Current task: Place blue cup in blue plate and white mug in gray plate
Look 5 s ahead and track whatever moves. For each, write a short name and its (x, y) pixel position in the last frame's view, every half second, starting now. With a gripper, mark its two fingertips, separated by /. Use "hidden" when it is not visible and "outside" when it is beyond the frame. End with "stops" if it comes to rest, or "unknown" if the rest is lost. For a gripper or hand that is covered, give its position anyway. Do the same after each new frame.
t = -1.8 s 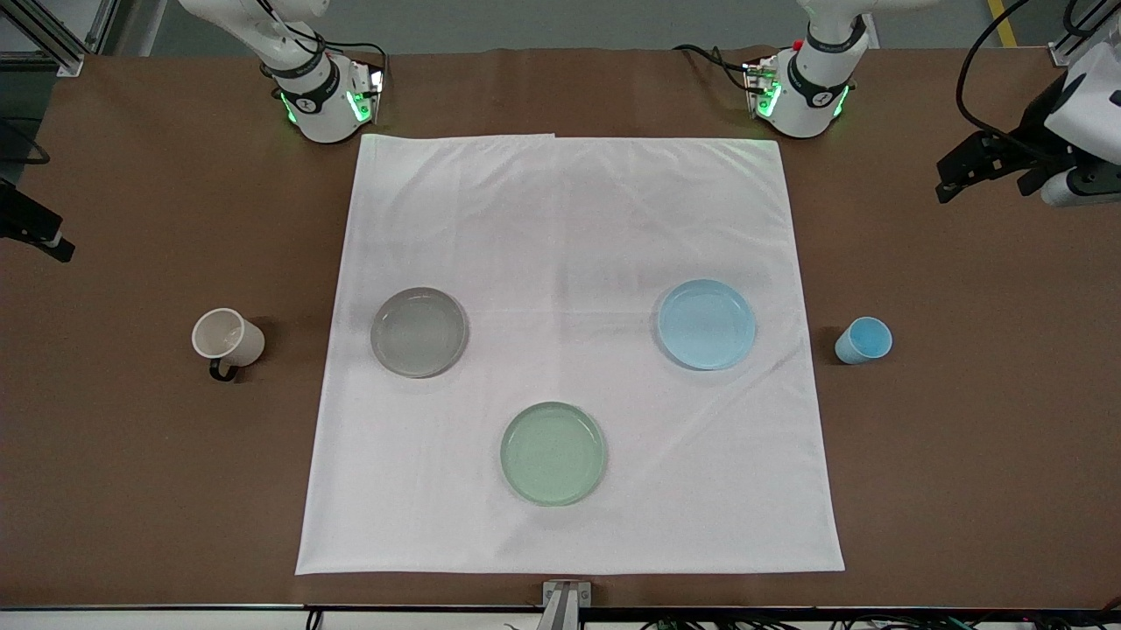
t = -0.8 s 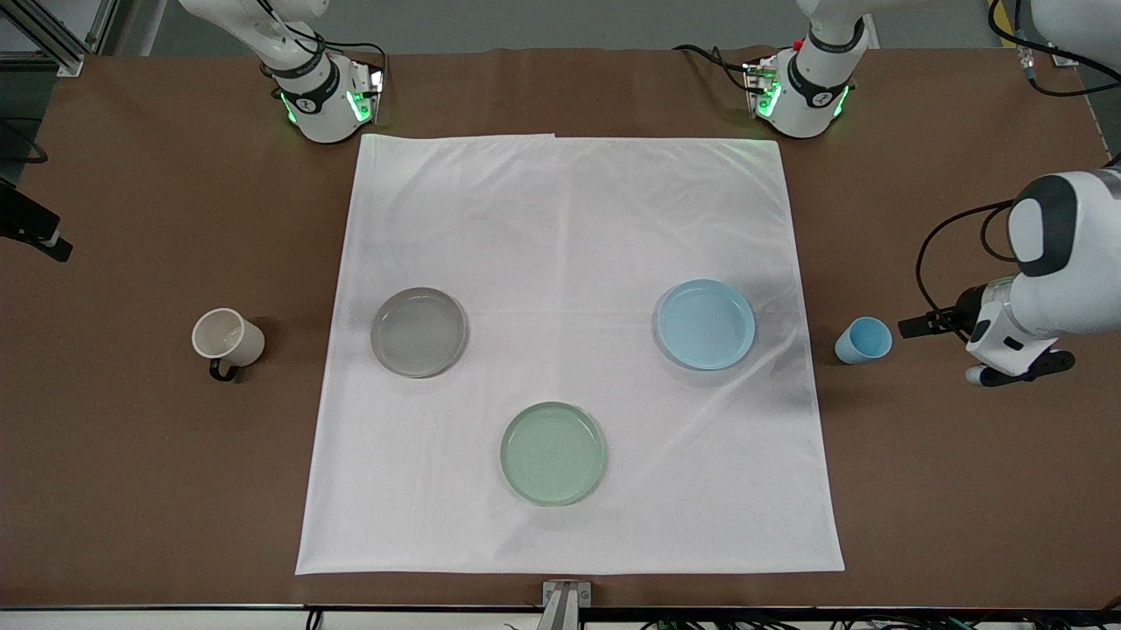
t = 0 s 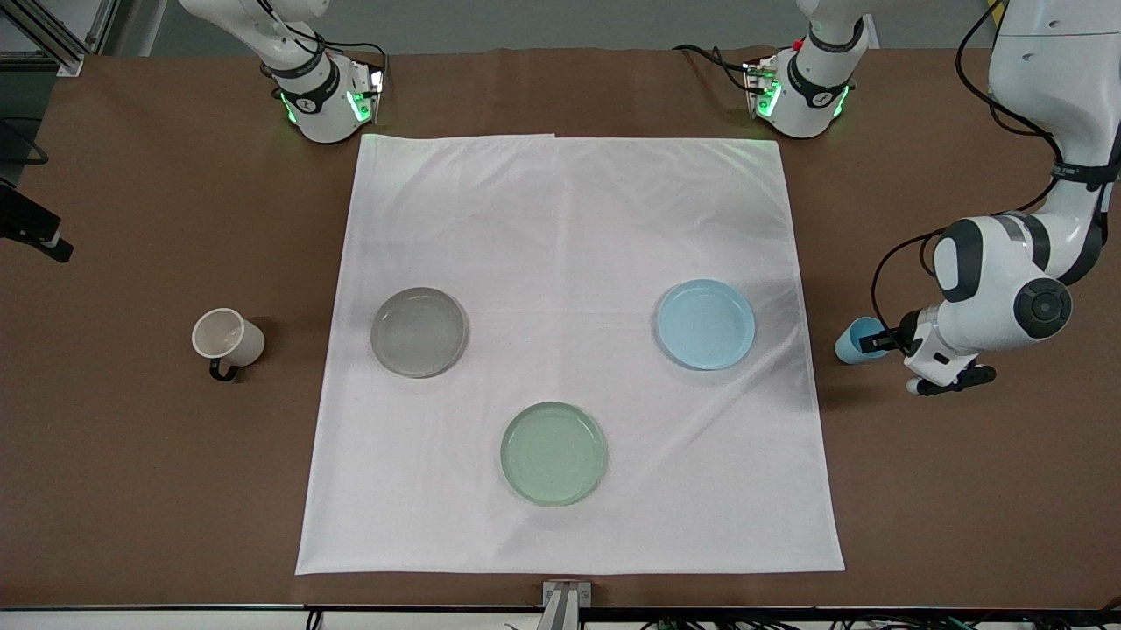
blue cup: (864, 340) (857, 342) (822, 329) (762, 316) (705, 310) (712, 312) (720, 313) stops
white mug with black handle: (228, 341) (228, 341) (228, 341) (228, 341) (228, 341) (228, 341) (228, 341) (228, 341) (234, 334) (301, 324) (393, 317)
robot's left gripper: (864, 346)/(894, 339) (867, 343)/(874, 341) (845, 331)/(847, 331) (749, 306)/(751, 306) (717, 308)/(719, 307) (727, 309)/(729, 308) (734, 308)/(736, 308) (737, 313)/(738, 312) (731, 320)/(733, 319) (718, 329)/(748, 316) (744, 339)/(795, 323)
robot's right gripper: outside/(66, 255) (42, 295)/(113, 294) (128, 361)/(186, 360) (173, 365)/(224, 365) (189, 373)/(236, 372) (199, 374)/(230, 374) (207, 373)/(228, 373) (213, 373)/(223, 373) (213, 369)/(223, 368) (311, 355)/(322, 355) (386, 356)/(396, 355)

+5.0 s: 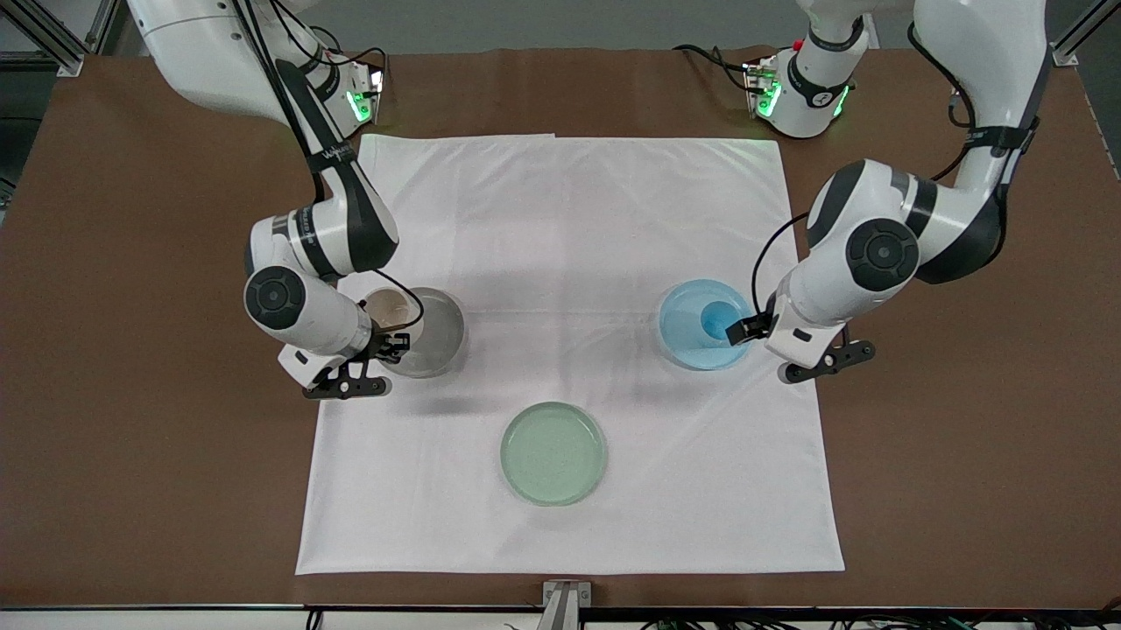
white mug with black handle: (391, 317) (406, 317) (410, 318) stops
robot's left gripper: (738, 337)/(787, 321) (834, 343)/(899, 332) (921, 299)/(1002, 293) (976, 225)/(1059, 223) (981, 204)/(1059, 202) (969, 207)/(1046, 202) (978, 209)/(1057, 204) (975, 211)/(1053, 206) stops
robot's right gripper: (383, 355)/(394, 354) (400, 353)/(410, 352) (405, 352)/(415, 352) (387, 350)/(415, 350) (235, 282)/(290, 286) (136, 258)/(191, 260) (54, 268)/(120, 270) (13, 275)/(85, 277) outside/(73, 274) stops

